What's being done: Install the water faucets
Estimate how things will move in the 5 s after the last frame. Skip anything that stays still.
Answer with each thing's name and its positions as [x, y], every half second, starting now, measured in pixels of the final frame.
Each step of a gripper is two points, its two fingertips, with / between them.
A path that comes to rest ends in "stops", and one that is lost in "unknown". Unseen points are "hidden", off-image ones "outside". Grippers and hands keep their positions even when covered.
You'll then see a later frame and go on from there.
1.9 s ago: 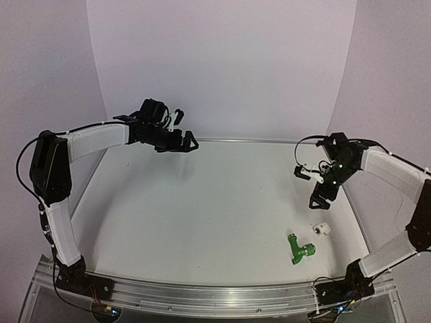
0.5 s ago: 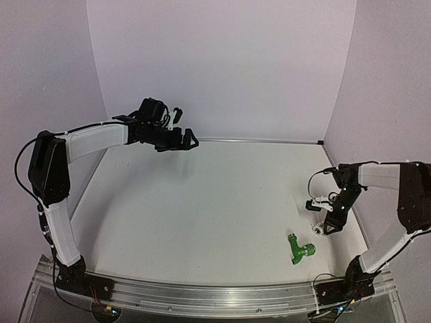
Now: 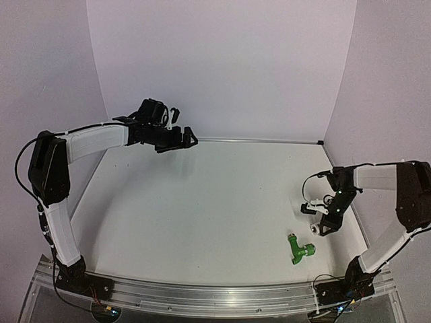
white pipe elbow fitting: [319, 229] [296, 178] [241, 141] [224, 143] [213, 147] stops
robot's left gripper: [176, 147]/[197, 143] [182, 148]/[196, 138] [195, 144]/[199, 131] [202, 153]/[205, 143] [206, 153]/[208, 144] [206, 152]/[207, 146] [208, 146]/[205, 140] [206, 149]/[203, 145] stops
robot's right gripper: [322, 233]/[324, 225] [296, 181]/[299, 173] [242, 148]/[248, 140] [216, 155]/[223, 147] [211, 154]/[218, 146] [205, 159]/[217, 145] [218, 142]/[226, 130] [216, 151]/[221, 150] [210, 153]/[213, 155] stops

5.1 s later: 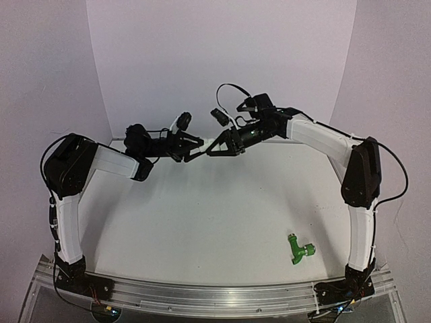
white pipe elbow fitting: [210, 145] [224, 157] [239, 171] [254, 184] stops
green faucet: [300, 250] [300, 250] [300, 250] [300, 250] [300, 250] [300, 250] [300, 250] [300, 250] [297, 245] [290, 236] [268, 207]
robot's left gripper: [206, 149]/[202, 143] [194, 139]/[193, 130] [176, 143]/[189, 134] [173, 147]/[188, 138] [173, 148]/[189, 139] [173, 147]/[189, 139] [171, 144]/[188, 136] [171, 144]/[187, 136] [171, 144]/[187, 135] [171, 144]/[187, 135] [164, 146]/[181, 135]
robot's right gripper: [208, 153]/[210, 154] [233, 152]/[238, 150] [257, 179]/[261, 174] [258, 191]/[262, 185] [256, 194]/[264, 184] [259, 184]/[269, 169] [303, 237]/[303, 219] [309, 246]/[307, 229] [308, 254]/[305, 239] [303, 249]/[301, 239] [271, 224]/[273, 217]

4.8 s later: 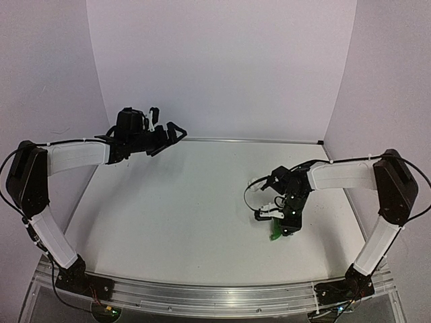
green faucet: [279, 226] [244, 170] [229, 133] [216, 138] [204, 144] [203, 145] [206, 160] [211, 164] [216, 167] [217, 167] [215, 160]
robot's left gripper: [168, 144]/[185, 133] [170, 142]/[184, 133] [182, 134]/[189, 128] [194, 141]/[200, 136] [199, 140]/[204, 136] [203, 143]/[205, 140] [208, 158]/[209, 156] [219, 164]/[219, 163] [220, 166]/[220, 164] [221, 165]/[220, 164] [222, 164]/[222, 161]
robot's right gripper: [284, 234]/[285, 226] [244, 177]/[248, 171] [226, 142]/[232, 139] [210, 144]/[217, 142] [201, 151]/[208, 148] [197, 156]/[212, 148] [239, 164]/[245, 143] [241, 176]/[241, 155] [235, 172]/[235, 153] [232, 167]/[232, 160] [229, 160]/[230, 153]

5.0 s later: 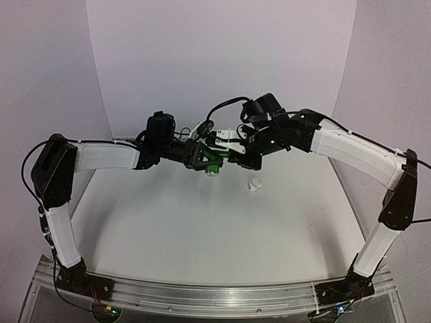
green faucet: [215, 159] [212, 161] [209, 161] [208, 160] [207, 161] [200, 158] [184, 150] [179, 148] [180, 151] stops
robot's left gripper: [222, 164]/[222, 161] [221, 160]/[221, 156] [221, 157]/[220, 153] [220, 157]/[220, 152] [220, 156]/[220, 154] [209, 157]/[210, 155] [191, 144]/[193, 141] [182, 146]/[185, 143] [184, 147]/[187, 145] stops
robot's right gripper: [230, 160]/[231, 153] [227, 159]/[229, 151] [224, 161]/[225, 154] [223, 160]/[225, 153] [223, 160]/[225, 153] [224, 160]/[235, 131] [231, 163]/[241, 138] [252, 181]/[264, 164] [255, 188]/[266, 173] [252, 190]/[262, 178] [254, 190]/[259, 182]

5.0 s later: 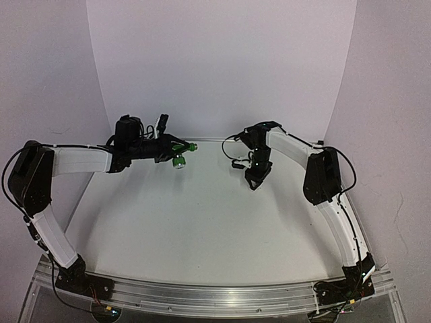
white pipe elbow fitting: [255, 184] [254, 184] [255, 126] [254, 131] [253, 140] [249, 162] [245, 169] [244, 172] [242, 174] stops
green faucet: [181, 152] [181, 152] [180, 147] [183, 155] [187, 164] [192, 175] [198, 176] stops
robot's left gripper: [186, 148]/[188, 145] [186, 148]/[189, 145] [187, 141]/[188, 139] [194, 139]/[192, 137] [200, 156]/[197, 154] [209, 171]/[205, 169] [214, 170]/[211, 168] stops
robot's right gripper: [254, 189]/[259, 183] [254, 188]/[257, 183] [254, 129]/[258, 122] [256, 109]/[258, 98] [249, 145]/[252, 128] [244, 169]/[247, 154] [240, 173]/[243, 160] [239, 173]/[242, 160] [238, 175]/[240, 163] [238, 179]/[239, 167] [235, 176]/[237, 163]

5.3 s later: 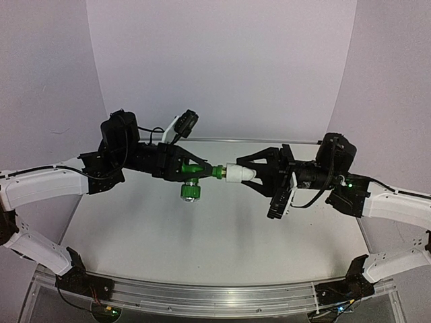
white pipe elbow fitting: [240, 174] [238, 172] [234, 161] [234, 163] [235, 165] [236, 167] [232, 172] [229, 177] [225, 182] [216, 185] [218, 186]
green faucet: [199, 177] [199, 176] [196, 166] [198, 167] [200, 169] [201, 172] [196, 175] [192, 178] [188, 182] [177, 184] [181, 188]
robot's left gripper: [214, 172]/[212, 171] [214, 172]/[212, 173] [212, 160]/[209, 162] [213, 161]/[213, 163] [213, 164]/[214, 165] [213, 164]/[215, 164] [212, 164]/[215, 164] [209, 164]/[211, 166] [202, 174]/[203, 179] [191, 175]/[191, 184] [193, 176]/[195, 183]
robot's right gripper: [235, 176]/[237, 163] [234, 179]/[236, 163] [230, 171]/[232, 154] [231, 172]/[233, 157] [234, 173]/[235, 158] [236, 172]/[237, 158] [235, 172]/[236, 158] [231, 177]/[233, 163] [225, 191]/[226, 180] [215, 190]/[216, 186] [212, 148]/[214, 144]

